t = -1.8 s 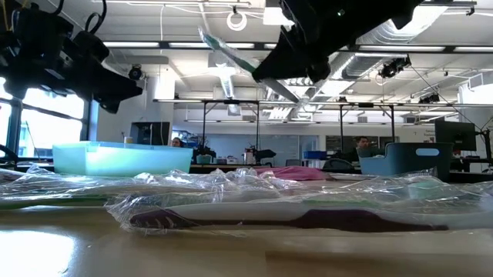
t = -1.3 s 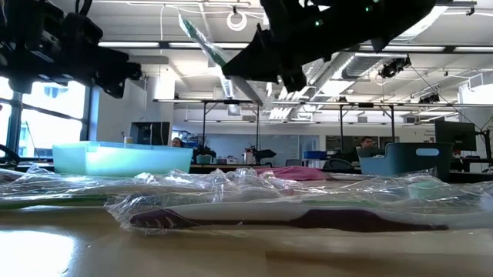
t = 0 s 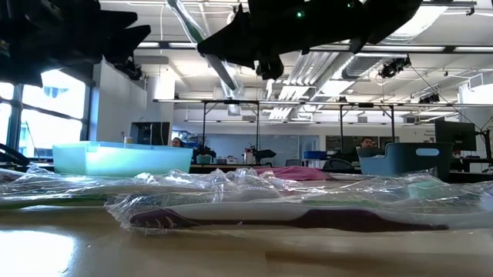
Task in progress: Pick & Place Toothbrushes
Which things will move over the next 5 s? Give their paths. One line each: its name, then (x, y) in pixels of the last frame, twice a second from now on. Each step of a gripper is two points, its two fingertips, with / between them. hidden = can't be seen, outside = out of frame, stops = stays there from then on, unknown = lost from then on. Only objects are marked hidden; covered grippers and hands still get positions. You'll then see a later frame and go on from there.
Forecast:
wrapped green and white toothbrush: (206, 46) (206, 48) (206, 50) (206, 51) (202, 52) (199, 53) (196, 59) (191, 69) (172, 88) (146, 110) (130, 126)
robot's left gripper: (149, 28)/(137, 17) (188, 31)/(179, 19) (197, 22)/(185, 9) (194, 19)/(190, 15) (193, 22)/(192, 22) (193, 27)/(192, 26) (192, 24)/(191, 23) (191, 44)/(191, 44) (179, 74)/(179, 74) (154, 99)/(154, 99) (131, 125)/(132, 125)
robot's right gripper: (202, 48)/(202, 49) (202, 50)/(203, 51) (203, 54)/(203, 55) (203, 55)/(204, 56) (202, 54)/(204, 56) (200, 51)/(206, 60) (243, 45)/(249, 59) (283, 89)/(287, 96) (277, 86)/(282, 91) (273, 81)/(278, 87) (270, 87)/(276, 92)

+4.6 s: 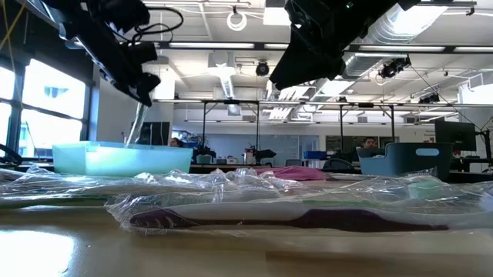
wrapped green and white toothbrush: (141, 114) (127, 129) (116, 141) hidden hidden hidden hidden hidden hidden hidden hidden
robot's left gripper: (149, 104)/(150, 104) (128, 129)/(129, 130) (129, 133)/(131, 135) (131, 136)/(133, 138) (132, 136)/(135, 138) (134, 139)/(137, 141) (135, 138)/(138, 140) (144, 135)/(147, 136) (149, 129)/(151, 130) (143, 109)/(143, 109) (137, 92)/(137, 92)
robot's right gripper: (273, 81)/(278, 87) (268, 91)/(274, 97) (268, 108)/(274, 112) (268, 108)/(274, 112) (268, 108)/(274, 112) (268, 108)/(274, 112) (263, 102)/(268, 107) (259, 97)/(265, 102) (268, 61)/(273, 68) (279, 61)/(283, 68) (278, 60)/(283, 68)

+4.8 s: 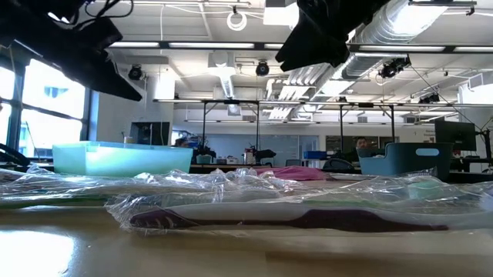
wrapped orange and white toothbrush: (290, 184) (290, 184) (290, 184) (290, 184) (290, 184) (290, 184) (290, 184) (290, 184) (290, 184) (290, 184) (303, 160)
robot's left gripper: (141, 97)/(141, 97) (127, 80)/(127, 80) (126, 81)/(126, 81) (127, 83)/(127, 83) (127, 84)/(126, 84) (125, 87)/(125, 87) (125, 87)/(125, 87) (125, 88)/(124, 88) (124, 89)/(124, 89) (124, 90)/(124, 90) (129, 88)/(129, 88)
robot's right gripper: (278, 60)/(283, 68) (278, 60)/(283, 68) (266, 43)/(273, 53) (261, 31)/(268, 42) (257, 88)/(267, 95) (265, 143)/(277, 146) (267, 155)/(280, 157) (270, 184)/(283, 184) (274, 188)/(284, 188) (281, 189)/(282, 189) (293, 159)/(293, 159)

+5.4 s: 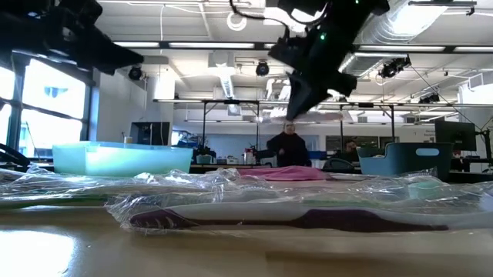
wrapped orange and white toothbrush: (301, 117) (291, 100) (276, 86) (261, 73) (244, 67) (226, 54) (209, 57) (203, 63) stops
robot's left gripper: (143, 60)/(143, 60) (148, 54)/(148, 54) (151, 58)/(151, 58) (171, 72)/(171, 72) (173, 68)/(173, 68) (165, 67)/(165, 67) (161, 64)/(161, 64) (158, 61)/(158, 61) (161, 64)/(161, 64) (164, 63)/(157, 55) (171, 49)/(164, 43)
robot's right gripper: (291, 118)/(292, 118) (285, 97)/(286, 97) (261, 79)/(261, 79) (248, 62)/(248, 62) (242, 62)/(242, 63) (220, 52)/(220, 52) (201, 52)/(201, 52) (200, 56)/(200, 56) stops

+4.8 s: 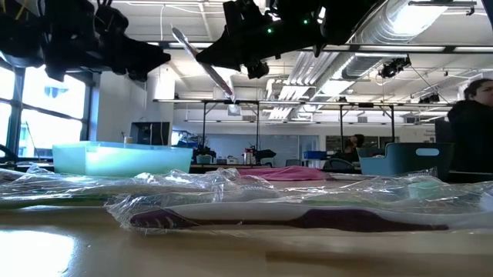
robot's left gripper: (170, 57)/(163, 50) (172, 53)/(166, 44) (172, 52)/(166, 43) (174, 50)/(168, 40) (185, 47)/(179, 37) (195, 43)/(188, 33) (193, 41)/(191, 37) (193, 40)/(193, 39) (193, 41)/(193, 40) (193, 40)/(193, 39) (190, 35)/(190, 34)
robot's right gripper: (200, 56)/(200, 57) (198, 54)/(198, 54) (197, 53)/(198, 53) (198, 53)/(198, 53) (198, 54)/(198, 54) (199, 59)/(199, 59) (199, 58)/(199, 59) (199, 59)/(199, 59) (198, 58)/(199, 60) (200, 61)/(206, 69) (240, 62)/(246, 75)

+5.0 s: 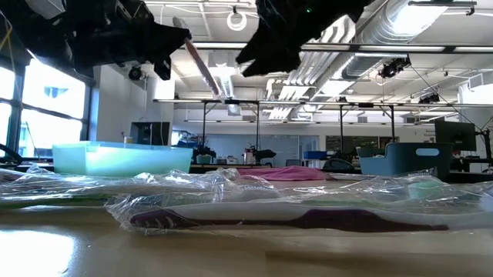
wrapped orange and white toothbrush: (197, 59) (146, 53) (94, 46) hidden hidden hidden hidden hidden hidden hidden hidden
robot's left gripper: (190, 35)/(190, 34) (169, 45)/(169, 44) (136, 29)/(136, 27) (46, 17)/(47, 15) outside outside outside outside outside (83, 70)/(80, 63) (145, 73)/(143, 67)
robot's right gripper: (240, 62)/(246, 75) (245, 93)/(250, 99) (239, 105)/(244, 110) (228, 92)/(234, 97) (217, 101)/(223, 106) (211, 107)/(217, 111) (211, 107)/(217, 112) (210, 106)/(216, 111) (210, 106)/(216, 111) (217, 116)/(222, 120) (217, 116)/(222, 120)

